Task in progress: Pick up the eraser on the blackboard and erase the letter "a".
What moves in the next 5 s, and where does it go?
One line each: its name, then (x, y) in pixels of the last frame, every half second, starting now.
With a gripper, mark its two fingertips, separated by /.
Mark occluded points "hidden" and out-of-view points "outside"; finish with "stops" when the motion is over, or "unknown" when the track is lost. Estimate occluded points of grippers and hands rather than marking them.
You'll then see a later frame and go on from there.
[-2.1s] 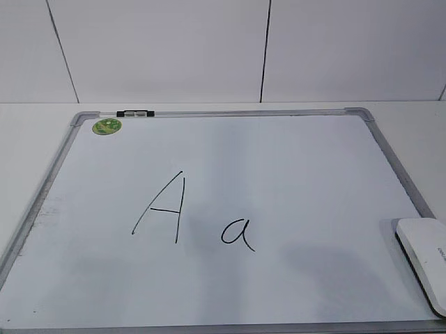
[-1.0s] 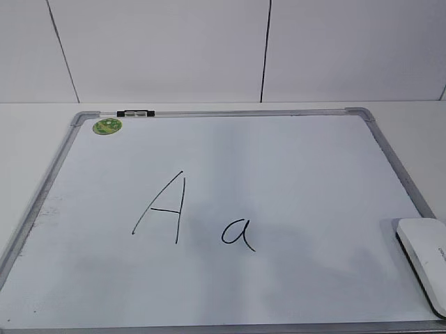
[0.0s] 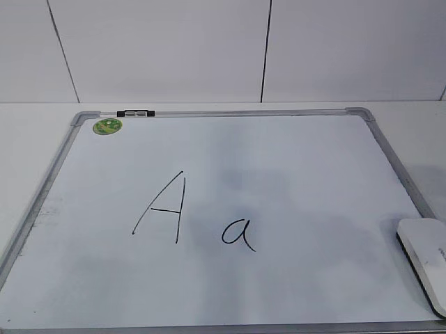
white board eraser: (437, 264) (437, 264) (437, 264) (437, 264) (437, 264) (437, 264) (436, 266) (437, 259) (445, 227) (434, 228) (423, 229)
robot's right gripper: outside outside outside (430, 272)/outside (417, 275)/outside (408, 270)/outside (416, 270)/outside (417, 270)/outside (431, 226)/outside (398, 212)/(442, 204) (380, 222)/(423, 211)

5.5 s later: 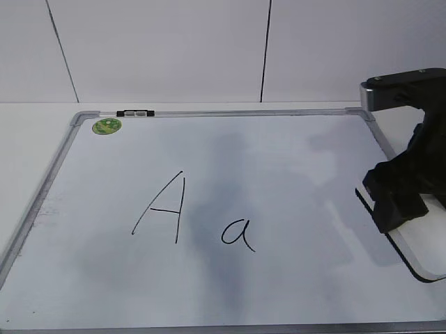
white board eraser: (410, 230) (410, 230) (410, 230) (411, 230) (411, 231) (412, 231) (412, 231) (402, 228) (361, 213) (309, 220) (271, 231)
robot's left gripper: outside outside (4, 155)/(31, 152) (48, 182)/(70, 178) (53, 188)/(72, 186) (55, 196)/(74, 193) (63, 196)/(71, 195) (66, 196)/(69, 195) stops
robot's right gripper: (384, 226)/(427, 214) (384, 226)/(427, 214) (384, 226)/(427, 214) (384, 226)/(427, 214) (385, 227)/(428, 215) (385, 227)/(429, 215) (385, 227)/(429, 215) (382, 224)/(425, 213) (332, 209)/(369, 198) (268, 222)/(300, 208) (251, 229)/(281, 214)

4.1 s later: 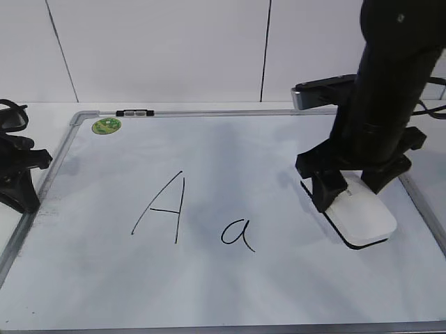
white board eraser: (348, 209) (296, 223) (267, 232) (267, 231) (278, 226) (289, 219) (333, 196) (385, 176) (423, 185) (418, 209) (408, 210)
robot's right gripper: (320, 206)/(356, 195) (259, 227)/(290, 212) (248, 231)/(278, 214) (225, 246)/(254, 225) (241, 235)/(270, 217) (265, 219)/(295, 203) (281, 170)/(316, 158) (363, 168)/(403, 159) (405, 182)/(445, 178) (392, 216)/(430, 212) (387, 213)/(424, 208)

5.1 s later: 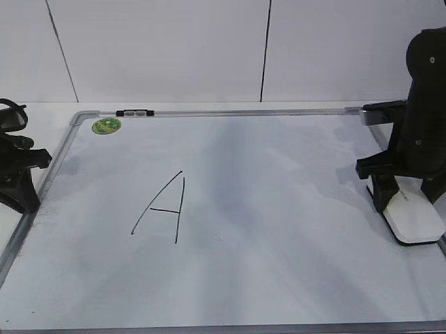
white board eraser: (406, 209) (403, 205) (399, 202) (397, 199) stops
robot's left gripper: (68, 195)/(72, 194) (68, 195)/(72, 194) (68, 195)/(73, 194) (64, 196)/(75, 194) (52, 188)/(77, 185) (14, 130)/(56, 127) outside outside stops
robot's right gripper: (385, 210)/(421, 205) (376, 200)/(411, 196) (374, 206)/(416, 200) (374, 205)/(419, 198) (371, 174)/(419, 169) (367, 149)/(412, 145) (410, 66)/outside outside outside outside outside

